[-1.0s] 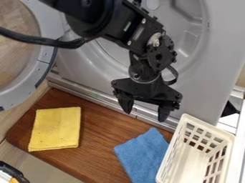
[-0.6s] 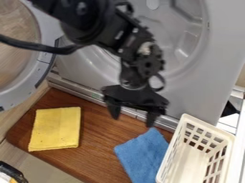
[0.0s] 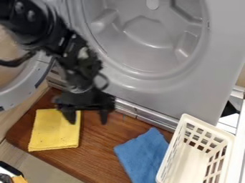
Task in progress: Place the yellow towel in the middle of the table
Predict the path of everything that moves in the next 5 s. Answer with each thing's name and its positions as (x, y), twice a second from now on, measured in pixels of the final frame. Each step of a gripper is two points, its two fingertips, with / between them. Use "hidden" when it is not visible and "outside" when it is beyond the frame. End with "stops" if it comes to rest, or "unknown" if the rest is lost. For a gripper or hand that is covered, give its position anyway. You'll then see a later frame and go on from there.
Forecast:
yellow towel: (56, 129) (56, 129) (56, 129) (56, 129) (60, 128) (73, 128) (92, 131) (107, 132) (110, 132) stops
black robot gripper: (72, 124)/(104, 124) (59, 130)/(87, 126) (51, 134)/(78, 129) (43, 137)/(70, 131) (47, 138)/(72, 132) (59, 137)/(84, 132) (79, 138)/(104, 136) (95, 139)/(121, 136) (97, 133)/(124, 131) (97, 117)/(125, 117) (96, 104)/(125, 105)

